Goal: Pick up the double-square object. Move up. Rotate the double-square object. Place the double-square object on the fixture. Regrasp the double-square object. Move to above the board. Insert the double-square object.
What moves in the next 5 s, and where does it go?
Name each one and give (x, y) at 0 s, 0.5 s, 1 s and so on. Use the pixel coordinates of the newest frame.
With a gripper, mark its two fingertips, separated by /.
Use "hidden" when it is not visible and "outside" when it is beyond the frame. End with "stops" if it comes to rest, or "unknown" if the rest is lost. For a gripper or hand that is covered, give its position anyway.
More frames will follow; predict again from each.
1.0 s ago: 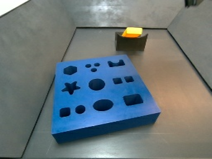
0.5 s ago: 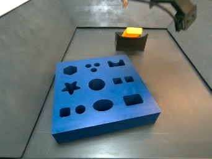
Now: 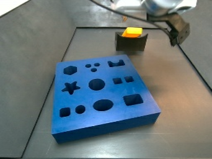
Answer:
yellow double-square object: (131, 35) (131, 33) (130, 25) (130, 11) (129, 2) hidden (113, 0) (101, 0) (98, 0) (108, 2) (126, 9)
gripper: (147, 22)/(125, 22) (141, 32)/(128, 32) (138, 23)/(128, 23) (137, 7)/(127, 6) outside outside outside outside outside outside outside

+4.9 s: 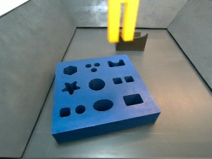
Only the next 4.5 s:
yellow double-square object: (124, 7) (133, 19) (127, 31) (128, 34) (129, 39) (127, 47) (129, 51) (125, 50) (122, 57) (122, 67)
blue board with shaped holes: (102, 96) (102, 96) (102, 96) (102, 96) (102, 96) (102, 96) (102, 96) (99, 97) (97, 98) (97, 99)
gripper: outside outside (136, 13)/(118, 15) (134, 18)/(117, 20) (137, 25)/(120, 26) (135, 33)/(119, 35) (138, 38)/(122, 40) (131, 38)/(116, 39) (130, 43)/(115, 44) (128, 58)/(114, 60)

